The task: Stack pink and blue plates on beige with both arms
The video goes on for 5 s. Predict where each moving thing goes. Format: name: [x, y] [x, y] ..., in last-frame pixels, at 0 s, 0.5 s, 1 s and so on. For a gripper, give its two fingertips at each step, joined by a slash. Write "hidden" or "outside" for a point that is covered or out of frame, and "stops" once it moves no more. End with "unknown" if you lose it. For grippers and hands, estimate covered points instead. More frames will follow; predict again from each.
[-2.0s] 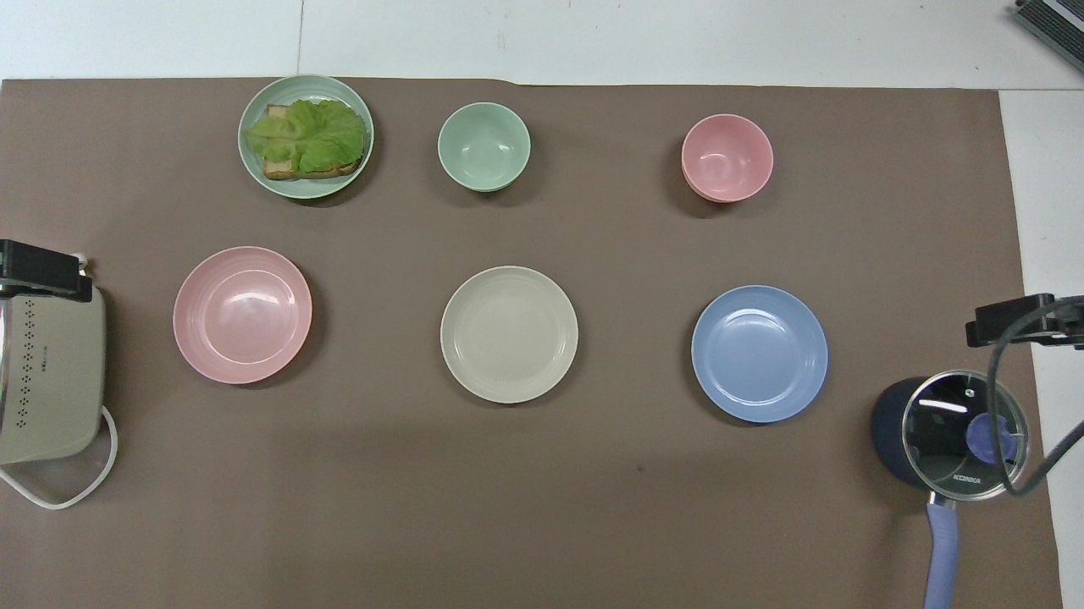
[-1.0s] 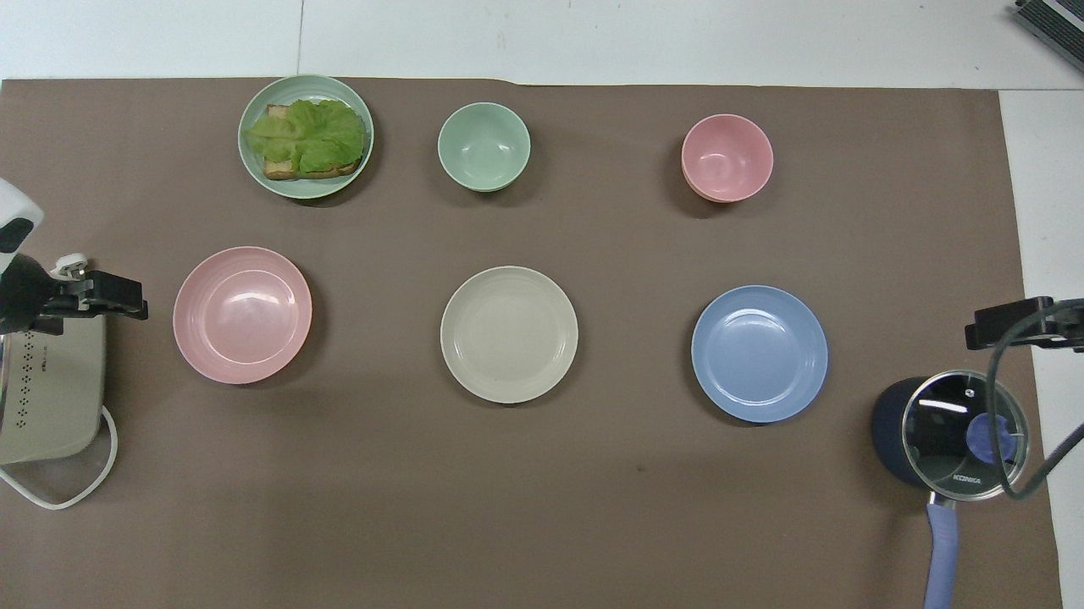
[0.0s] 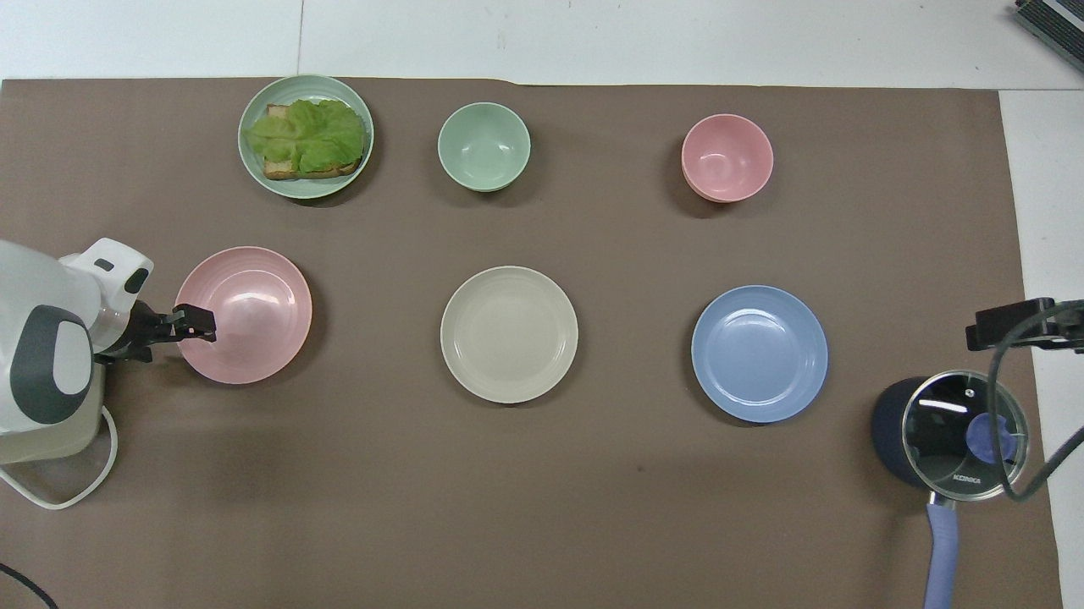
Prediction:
pink plate: [242, 315] [242, 315] [249, 303] [339, 298] [439, 321] [490, 349] [503, 350] [514, 343] [512, 333] stops
robot's left gripper: [209, 334]/[149, 354] [193, 344]/[182, 349] [176, 323]/[172, 324] [259, 306]/[255, 306] [367, 320]/[364, 321] [430, 351]/[426, 351] [451, 348]/[448, 348] [450, 332]/[447, 333] [450, 329]/[438, 330] [459, 313]/[404, 320] [285, 262]/[211, 274]

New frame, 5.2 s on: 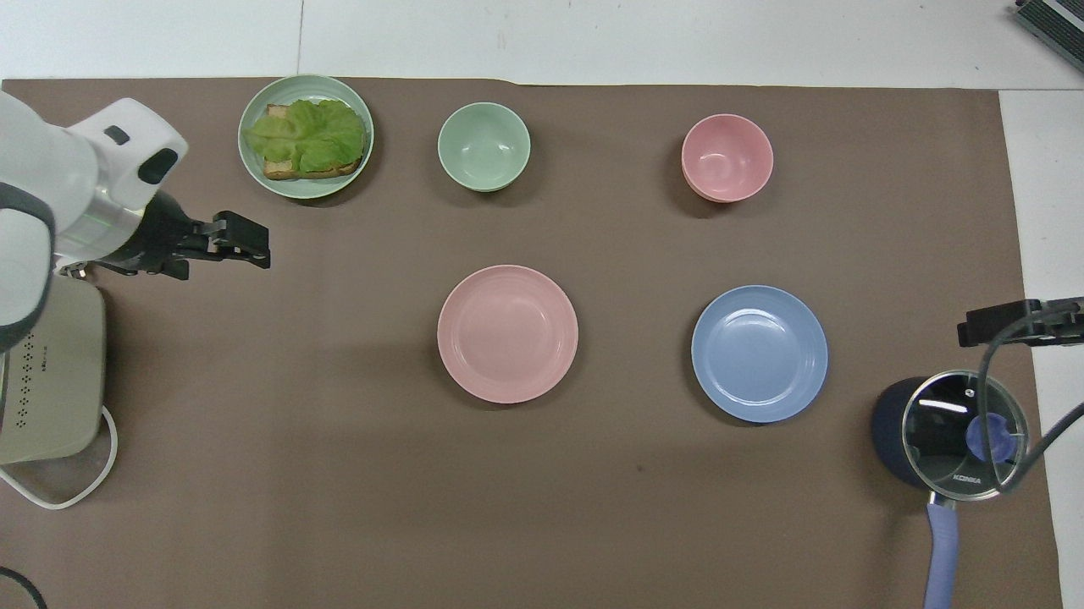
blue plate: [759, 354] [759, 354] [759, 354] [759, 354] [760, 356] [762, 363] [764, 359] [752, 318] [633, 318] [563, 325] [511, 335]
robot's left gripper: [228, 254]/[148, 265] [138, 258]/[46, 264] [118, 270]/[22, 276] stops
robot's right gripper: [1054, 329]/[960, 329] [969, 319]/[892, 329] [893, 326]/[833, 338] [858, 356]/[804, 366] [839, 361]/[803, 368] [822, 358]/[815, 359] [850, 319]/[847, 319] [826, 305]/[823, 306] [711, 315]/[708, 315] [605, 334]/[601, 334] [576, 342]/[573, 342]

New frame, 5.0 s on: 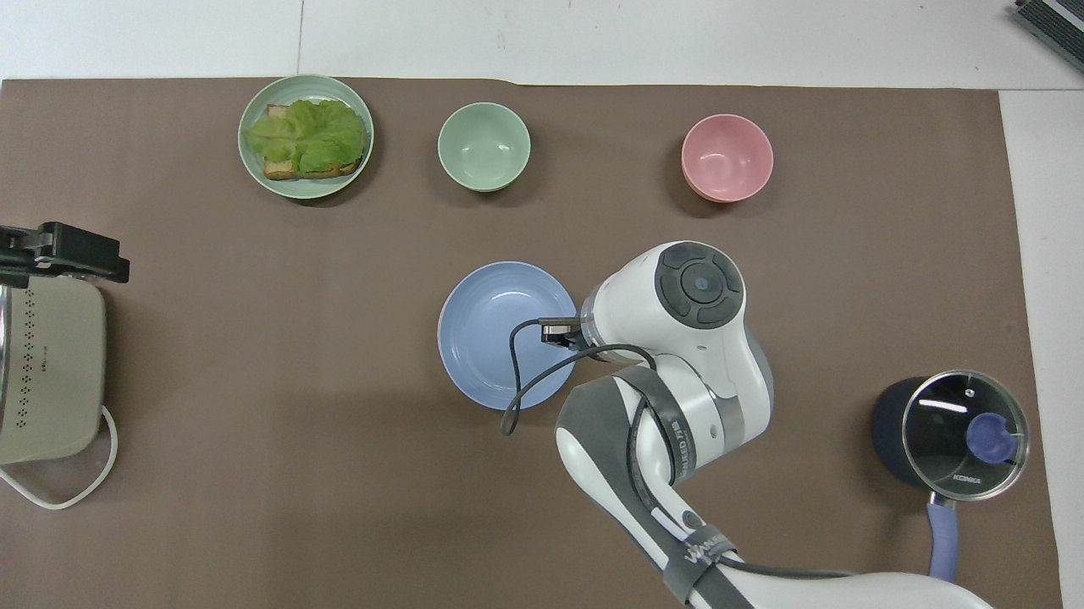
robot's right gripper: [577, 342]/[573, 342] [579, 339]/[575, 338] [595, 339]/[558, 335] [681, 295]/[616, 292] [799, 264]/[727, 258] [904, 284]/[824, 279] [984, 306]/[902, 300] [1060, 308]/[964, 303] [1063, 321]/[964, 318] [1078, 321]/[980, 322] [1079, 313]/[980, 314]

